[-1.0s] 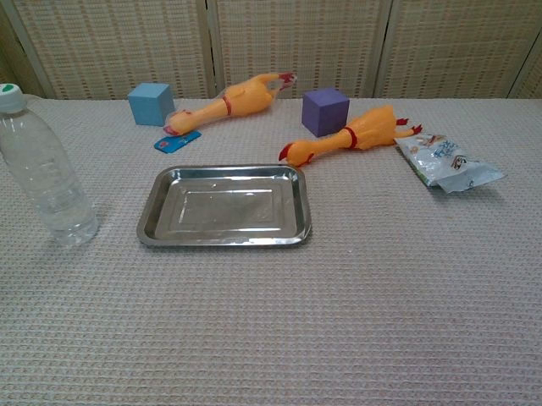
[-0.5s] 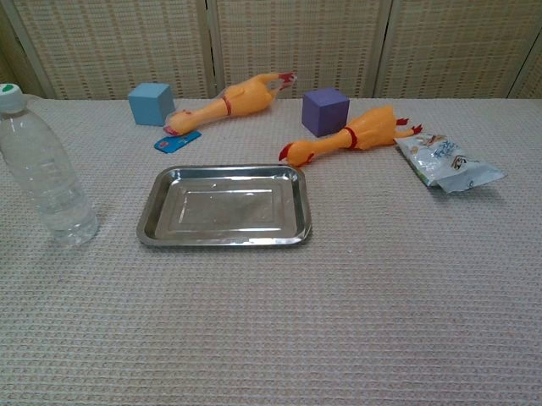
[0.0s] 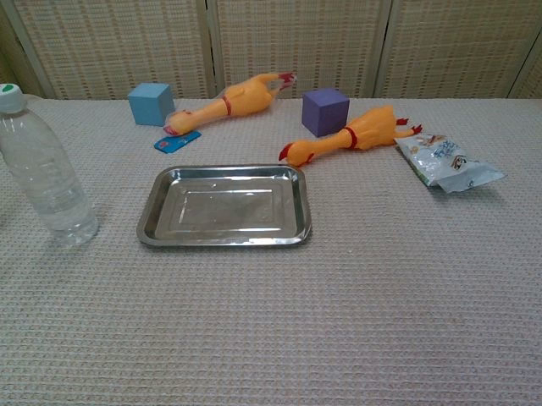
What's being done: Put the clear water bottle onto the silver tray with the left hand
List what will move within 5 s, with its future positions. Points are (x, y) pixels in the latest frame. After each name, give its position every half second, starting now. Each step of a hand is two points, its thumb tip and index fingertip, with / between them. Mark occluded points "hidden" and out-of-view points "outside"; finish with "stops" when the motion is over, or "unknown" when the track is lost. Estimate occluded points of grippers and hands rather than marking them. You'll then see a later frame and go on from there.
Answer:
clear water bottle: (44, 173) (44, 173) (49, 171) (47, 173) (47, 176) (44, 155) (58, 128) (68, 118) (81, 191) (31, 138) (37, 152)
left robot hand: outside (16, 200)/(14, 142) (47, 198)/(46, 142) (60, 199)/(59, 144) (62, 195)/(74, 166) (58, 175)/(71, 144) (71, 148)/(89, 113) (85, 147)/(105, 106) (97, 222)/(121, 182) (37, 161)/(57, 120) (27, 168)/(69, 118)

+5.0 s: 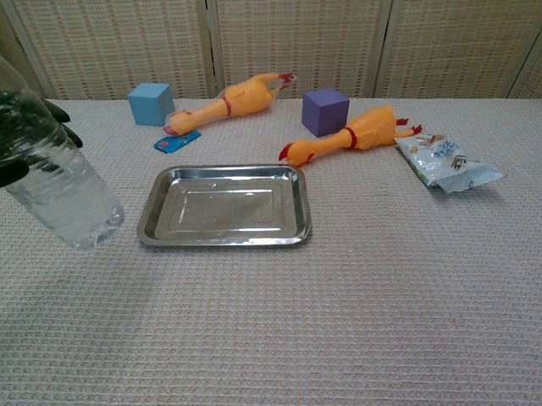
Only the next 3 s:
clear water bottle: (37, 152) (30, 111) (153, 109) (193, 141) (196, 162) (197, 162) (180, 161)
left robot hand: (27, 168)/(69, 118) (36, 125)/(53, 90) (170, 142)/(185, 104) (207, 170)/(216, 126) (207, 188)/(213, 130) (204, 197)/(213, 131) (172, 197)/(187, 131)

